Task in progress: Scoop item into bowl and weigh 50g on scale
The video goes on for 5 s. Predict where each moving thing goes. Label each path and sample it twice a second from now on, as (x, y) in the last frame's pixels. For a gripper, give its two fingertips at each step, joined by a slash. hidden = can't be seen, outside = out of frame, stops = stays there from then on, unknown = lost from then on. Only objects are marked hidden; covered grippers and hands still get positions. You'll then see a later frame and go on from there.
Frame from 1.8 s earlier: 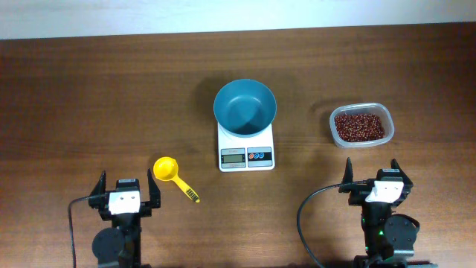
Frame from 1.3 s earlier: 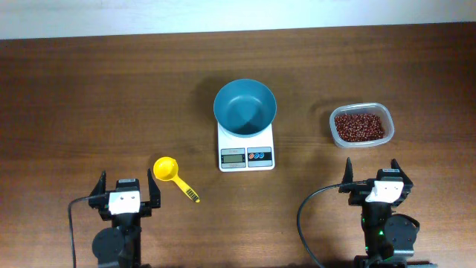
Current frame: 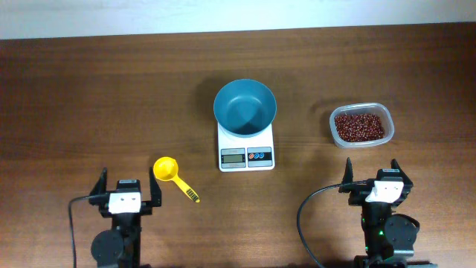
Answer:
yellow measuring scoop: (173, 176) (173, 176) (173, 176) (173, 176) (173, 176) (173, 176) (173, 176) (173, 176) (174, 170) (175, 162) (180, 159)
robot's left gripper: (107, 171)/(149, 169) (100, 175)/(147, 176) (122, 159)/(161, 157) (129, 162)/(163, 152) (135, 175)/(166, 160) (136, 182)/(162, 166) (143, 178)/(162, 166) (156, 178)/(165, 172) (162, 175)/(162, 175) (154, 156)/(154, 156) (165, 158)/(165, 158)
robot's right gripper: (350, 159)/(392, 161) (350, 159)/(392, 161) (350, 159)/(392, 161) (350, 159)/(392, 161) (350, 159)/(392, 161) (350, 159)/(392, 161) (350, 159)/(392, 161) (350, 159)/(392, 161) (350, 159)/(392, 161) (350, 159)/(392, 161) (337, 160)/(372, 159)

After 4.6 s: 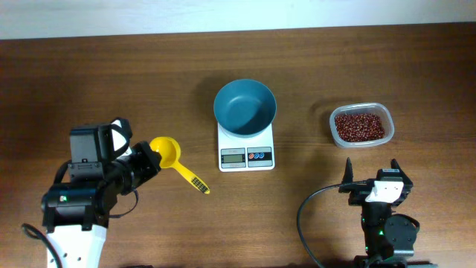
yellow measuring scoop: (175, 161) (181, 159) (183, 156) (202, 149) (234, 142) (259, 149) (262, 152) (264, 154) (264, 154) (264, 154) (267, 150)
robot's left gripper: (158, 156)/(158, 156) (166, 158)/(166, 158) (166, 158)/(166, 158) (184, 157)/(184, 157) (215, 141)/(215, 141) (240, 150)/(240, 150) (241, 151)/(241, 150) (244, 153)/(244, 153) (244, 153)/(244, 153) (244, 153)/(244, 153) (239, 156)/(252, 140)
robot's right gripper: (350, 159)/(392, 161) (327, 164)/(356, 160) (308, 182)/(323, 168) (303, 177)/(314, 172) (295, 182)/(307, 171) (275, 174)/(284, 167) (276, 167)/(281, 164) (276, 167)/(280, 164) (277, 166)/(279, 165) (278, 166)/(278, 166) (281, 162)/(281, 162)

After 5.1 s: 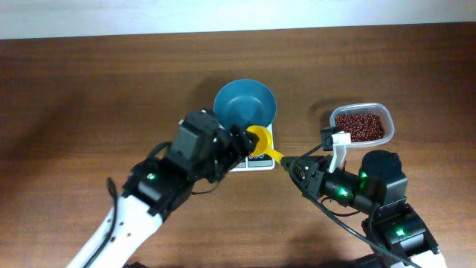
yellow measuring scoop: (269, 148) (293, 162) (295, 173) (351, 164) (387, 160) (386, 155) (383, 149) stops
robot's left gripper: (233, 153)/(251, 134) (151, 166)/(172, 138) (132, 182)/(154, 152) (137, 173)/(160, 143) (193, 160)/(197, 159) (240, 168)/(240, 168) (252, 160)/(252, 160) (257, 154)/(257, 154) stops
robot's right gripper: (282, 160)/(283, 160) (310, 176)/(310, 176) (313, 185)/(313, 185) (375, 170)/(375, 170) (401, 177)/(401, 177) (388, 162)/(388, 162) (386, 157)/(386, 157) stops

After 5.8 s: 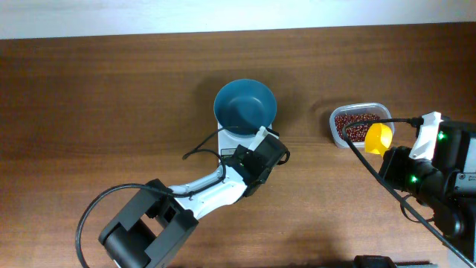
yellow measuring scoop: (383, 147) (383, 147) (382, 142) (374, 127) (375, 123) (376, 119) (375, 118) (372, 120) stops
robot's left gripper: (256, 154)/(256, 154) (245, 151)/(245, 151) (119, 94)/(119, 94) (111, 86)/(139, 74) (134, 101)/(168, 92) (158, 136)/(192, 135) (177, 167)/(208, 187) (169, 152)/(202, 175) (170, 153)/(203, 177) (173, 154)/(205, 178) (182, 154)/(210, 184)
robot's right gripper: (386, 156)/(386, 156) (386, 156)/(386, 156) (385, 152)/(385, 152) (374, 133)/(374, 133) (380, 134)/(380, 134) (393, 123)/(393, 123) (377, 126)/(377, 126) stops

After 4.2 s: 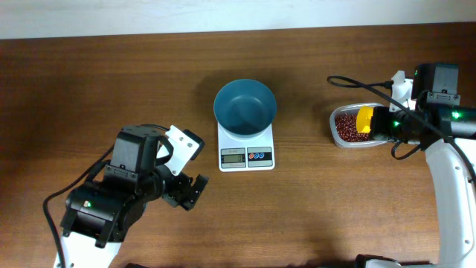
robot's left gripper: (170, 153)/(203, 177) (177, 154)/(207, 180) (182, 154)/(210, 184) (178, 157)/(206, 185) (176, 156)/(205, 185) (176, 156)/(205, 185) (178, 165)/(200, 198) (171, 164)/(192, 199) (172, 163)/(191, 198) (171, 165)/(189, 201) (156, 162)/(177, 197)

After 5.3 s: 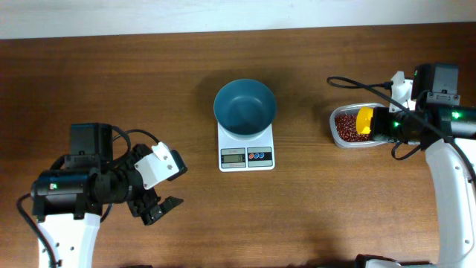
robot's left gripper: (161, 162)/(179, 199) (163, 161)/(179, 199) (162, 152)/(178, 190) stops
robot's right gripper: (376, 126)/(376, 126) (376, 126)/(376, 126) (376, 126)/(376, 126) (376, 127)/(376, 127) (385, 128)/(385, 128) (383, 123)/(383, 123) (377, 119)/(377, 119) (378, 123)/(378, 122) (363, 127)/(363, 127) stops

